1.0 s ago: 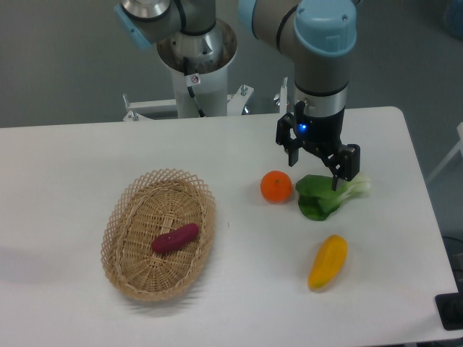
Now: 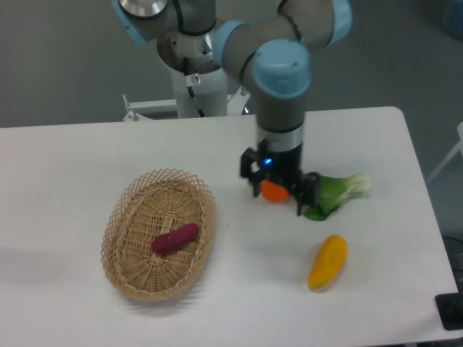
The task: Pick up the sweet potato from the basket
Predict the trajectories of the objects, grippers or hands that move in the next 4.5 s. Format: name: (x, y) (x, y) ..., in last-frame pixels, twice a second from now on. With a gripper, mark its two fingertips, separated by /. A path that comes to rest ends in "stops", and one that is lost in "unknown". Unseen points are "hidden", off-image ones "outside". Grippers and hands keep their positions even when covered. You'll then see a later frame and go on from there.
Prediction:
purple sweet potato: (175, 239) (175, 239) (175, 239) (175, 239) (175, 239) (175, 240) (180, 242) (212, 240) (276, 219) (324, 194)
gripper: (302, 212)/(261, 196) (238, 230)/(201, 213) (197, 248)/(166, 225) (186, 252)/(160, 227) (184, 255)/(158, 229) (180, 250)/(169, 240) (179, 249)/(169, 240) (214, 254)/(202, 246) (298, 218)/(284, 210) (345, 195)/(330, 187)

